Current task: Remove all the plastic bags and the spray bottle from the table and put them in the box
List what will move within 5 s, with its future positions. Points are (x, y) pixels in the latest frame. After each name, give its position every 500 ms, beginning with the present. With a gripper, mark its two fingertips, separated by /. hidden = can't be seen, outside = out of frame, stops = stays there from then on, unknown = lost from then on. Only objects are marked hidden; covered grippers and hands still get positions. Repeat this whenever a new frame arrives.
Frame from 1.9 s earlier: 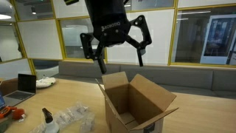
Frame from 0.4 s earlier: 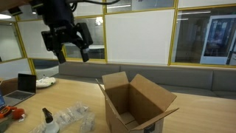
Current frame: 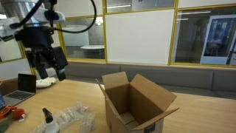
clear plastic air pillow: hidden hidden hidden hidden hidden hidden hidden hidden hidden (91, 122) (92, 107)
gripper: (63, 79)/(47, 78) (65, 107)/(57, 99) outside/(75, 120) outside outside outside outside outside outside (90, 129)/(90, 127) (102, 109)/(102, 108)

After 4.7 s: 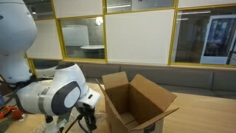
open cardboard box: (135, 109) (137, 108) (140, 107) (141, 106) stops
clear plastic air pillow: (91, 122) (92, 100) (93, 77) (103, 69) (120, 69) (132, 78) (143, 91) (144, 95) (138, 107) (134, 117) (134, 117)
gripper: (94, 124)/(94, 123) (104, 102)/(104, 101) (101, 80)/(101, 80) (104, 60)/(103, 60) (123, 66)/(123, 66) (146, 89)/(145, 89) (151, 97)/(149, 97) (151, 95)/(148, 95) (153, 98)/(143, 95) (144, 90)/(132, 87) (126, 70)/(114, 70)

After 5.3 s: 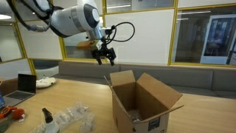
gripper: (112, 65)/(101, 65) (91, 70)/(78, 68) (81, 87)/(67, 86) (82, 103)/(68, 103) (90, 110)/(77, 112) (94, 115)/(82, 117) (94, 118)/(82, 119) (92, 118)/(80, 120) (90, 122)/(78, 123) (90, 125)/(78, 126) (88, 128)/(81, 128)

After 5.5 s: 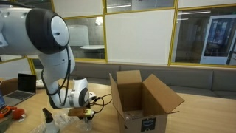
open cardboard box: (144, 105) (146, 106) (146, 105) (145, 105) (144, 105) (143, 105) (140, 105) (133, 106) (131, 106) (128, 106) (126, 106)
clear plastic air pillow: (133, 117) (135, 117) (134, 116) (134, 116) (133, 116) (133, 116) (131, 117) (129, 117) (128, 117) stops
small clear plastic bag: (86, 123) (88, 103) (96, 81) (107, 67) (120, 69) (127, 83) (123, 96) (119, 106) (121, 116) stops
gripper: (88, 122)/(87, 122) (92, 103)/(91, 103) (98, 80)/(97, 80) (109, 67)/(107, 68) (124, 69)/(122, 69) (133, 85)/(131, 86) (123, 96)/(119, 96) (126, 100)/(114, 101) (123, 93)/(109, 93) (102, 79)/(89, 80) (84, 75)/(71, 76)

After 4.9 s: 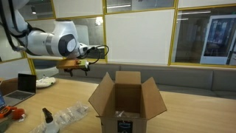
spray bottle with black trigger: (51, 126) (51, 126) (51, 126) (51, 126) (51, 126) (51, 126) (51, 127) (50, 127) (50, 127) (48, 128) (47, 130)
gripper: (86, 75)/(73, 76) (71, 76)/(57, 78) (61, 86)/(47, 89) (57, 98)/(43, 102) (58, 107)/(44, 113) (61, 113)/(48, 119) (60, 120)/(46, 126) (61, 123)/(47, 127) (62, 123)/(47, 128) (62, 124)/(48, 129) (61, 125)/(53, 129)

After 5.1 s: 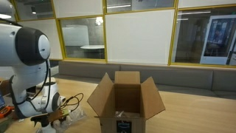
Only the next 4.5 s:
long strip of plastic air bags: (62, 123) (72, 114) (83, 101) (92, 80) (102, 64) (113, 53) (109, 62) (107, 72) (126, 82) (124, 89)
gripper: (61, 125)/(54, 128) (68, 118)/(66, 118) (86, 101)/(84, 102) (91, 81)/(90, 81) (96, 65)/(95, 65) (107, 56)/(105, 57) (104, 63)/(102, 63) (104, 70)/(102, 71) (122, 79)/(120, 80) (121, 88)/(119, 89)

